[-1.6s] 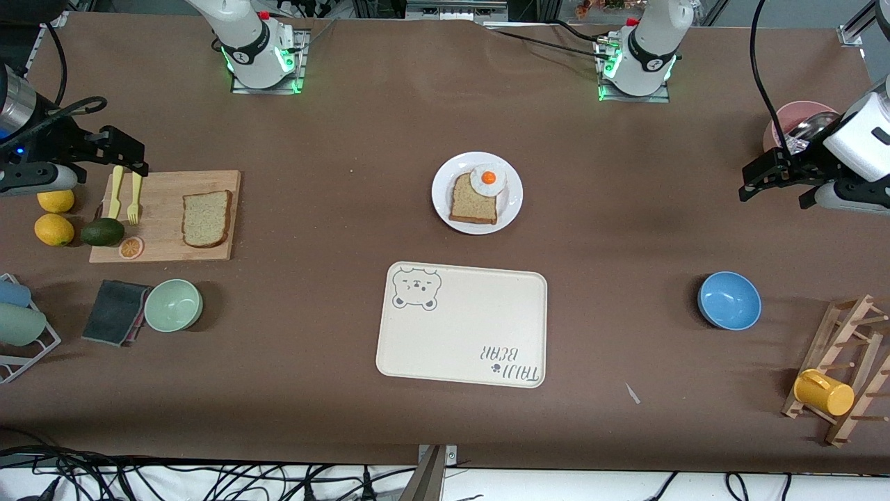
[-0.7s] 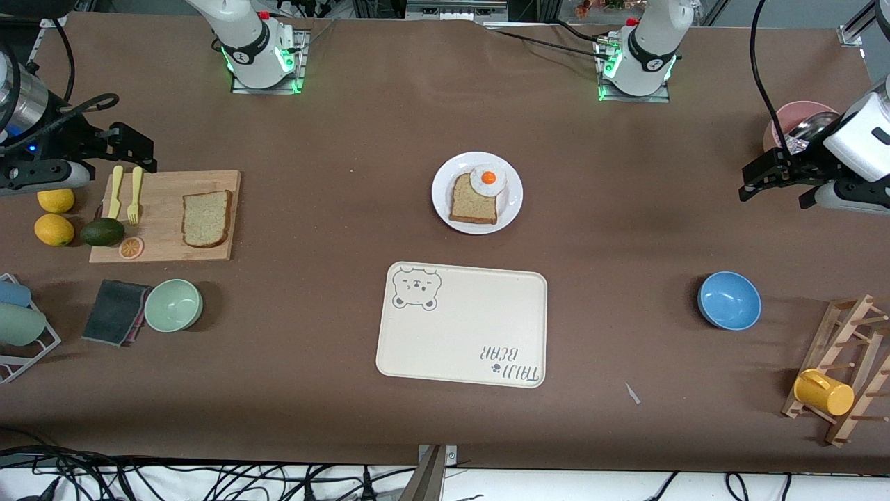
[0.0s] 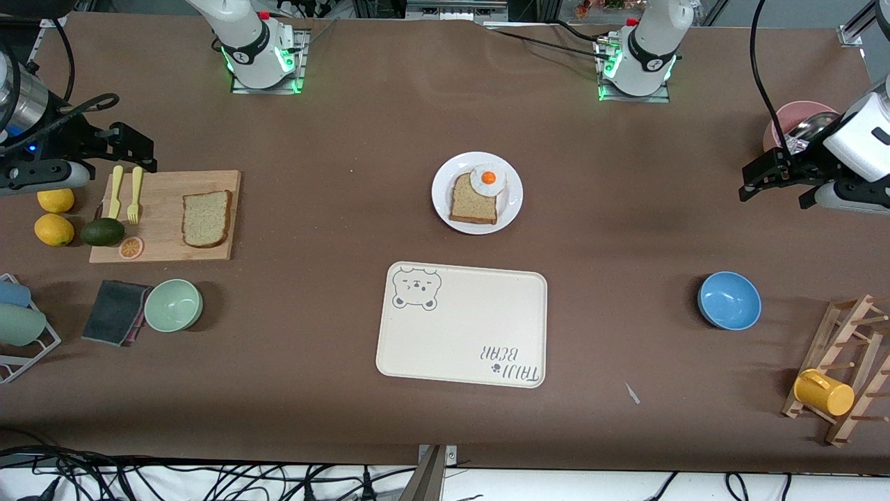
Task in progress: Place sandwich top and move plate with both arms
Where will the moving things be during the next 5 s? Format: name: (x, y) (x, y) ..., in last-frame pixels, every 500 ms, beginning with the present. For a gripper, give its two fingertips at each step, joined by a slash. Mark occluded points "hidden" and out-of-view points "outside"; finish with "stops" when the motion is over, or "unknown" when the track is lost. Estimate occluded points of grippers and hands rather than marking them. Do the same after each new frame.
robot's right gripper: (97, 175)/(153, 168) (96, 175)/(152, 168) (96, 174)/(152, 168) (93, 174)/(149, 169) (97, 177)/(152, 171) (119, 191)/(170, 186) (146, 214)/(192, 211) (168, 220)/(210, 217) (186, 219)/(217, 216) (200, 220)/(215, 219) (209, 226)/(224, 224)

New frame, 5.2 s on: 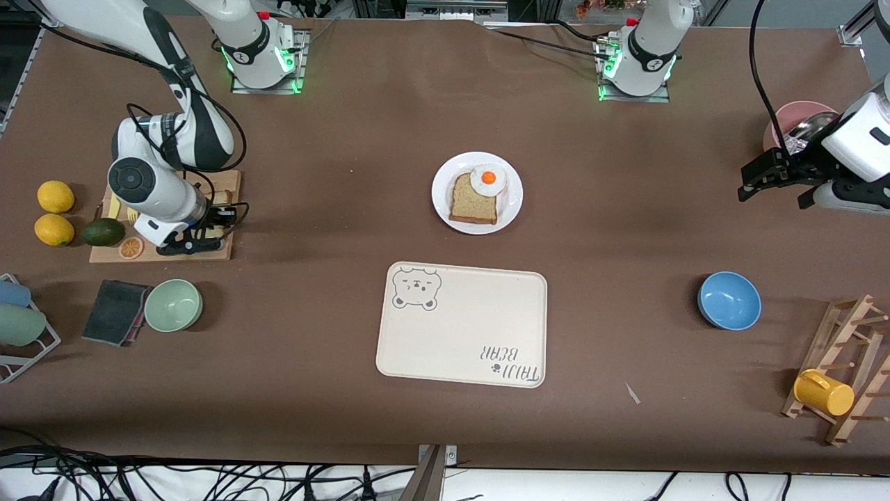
top bread slice: (206, 218) (206, 218) (206, 218) (207, 218) (208, 218) (232, 219) (305, 198) (396, 162) (456, 161) (470, 171) (469, 177)
robot's right gripper: (212, 226)/(227, 224) (217, 225)/(232, 224) (220, 226)/(225, 225) (221, 226)/(224, 225) (219, 230)/(221, 230) (236, 231)/(238, 231) (313, 208)/(316, 209) (404, 172)/(406, 172) (457, 169)/(459, 170) (475, 173)/(477, 173) (467, 186)/(469, 186)

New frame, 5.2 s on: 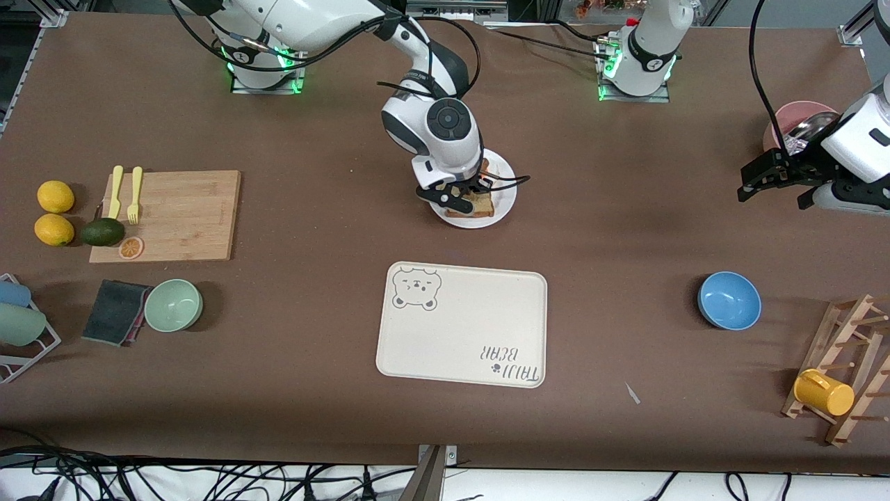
robot's left gripper: (741, 196)/(796, 204) (741, 196)/(796, 204) (741, 196)/(796, 204) (727, 194)/(780, 204) (668, 199)/(714, 213) (594, 217)/(630, 230) (539, 206)/(570, 218) (516, 205)/(541, 217) (502, 197)/(521, 210) (504, 193)/(511, 199) (506, 193)/(507, 194)
robot's right gripper: (464, 188)/(469, 190) (455, 188)/(484, 198) (402, 217)/(442, 231) (309, 241)/(354, 248) (187, 216)/(240, 215) (122, 175)/(175, 175) (108, 174)/(161, 176) (106, 177)/(159, 179) stops

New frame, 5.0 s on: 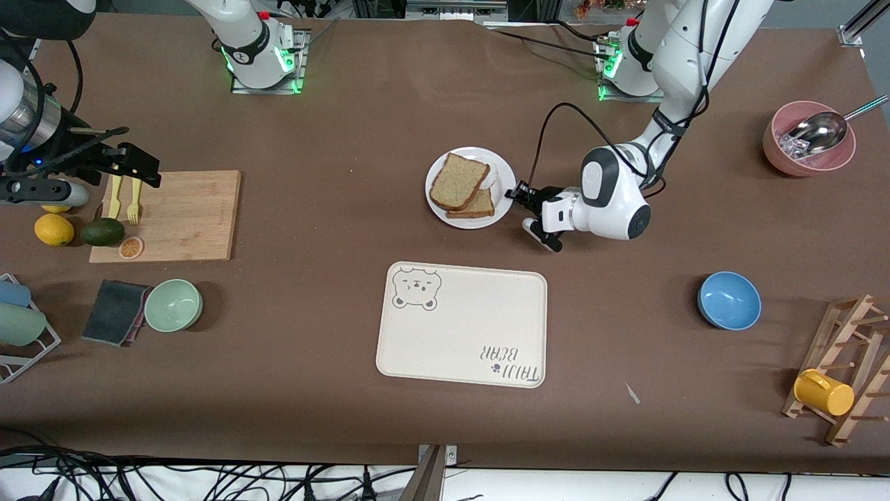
top bread slice: (460, 181) (449, 189) (454, 223) (457, 266) (453, 297) (446, 312) stops
white plate: (471, 186) (463, 191) (469, 225) (472, 267) (469, 296) (461, 311) stops
bottom bread slice: (470, 195) (463, 200) (472, 236) (476, 279) (473, 309) (465, 323) stops
fried egg: (481, 174) (472, 177) (475, 208) (477, 247) (472, 276) (464, 291) stops
robot's left gripper: (506, 193)/(507, 194) (499, 192)/(500, 192) (516, 214)/(517, 215) (514, 257)/(514, 257) (510, 291)/(511, 291) (497, 300)/(498, 300) (504, 306)/(513, 312) (540, 295)/(563, 307) (590, 283)/(628, 298) (662, 236)/(713, 252) (715, 210)/(773, 221)

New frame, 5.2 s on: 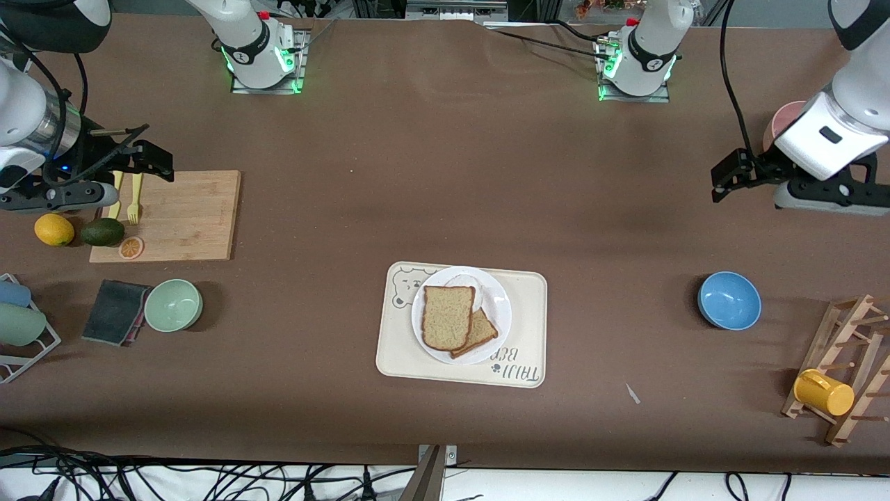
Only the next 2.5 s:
robot's left gripper: (715, 195)/(772, 201) (711, 172)/(767, 176) stops

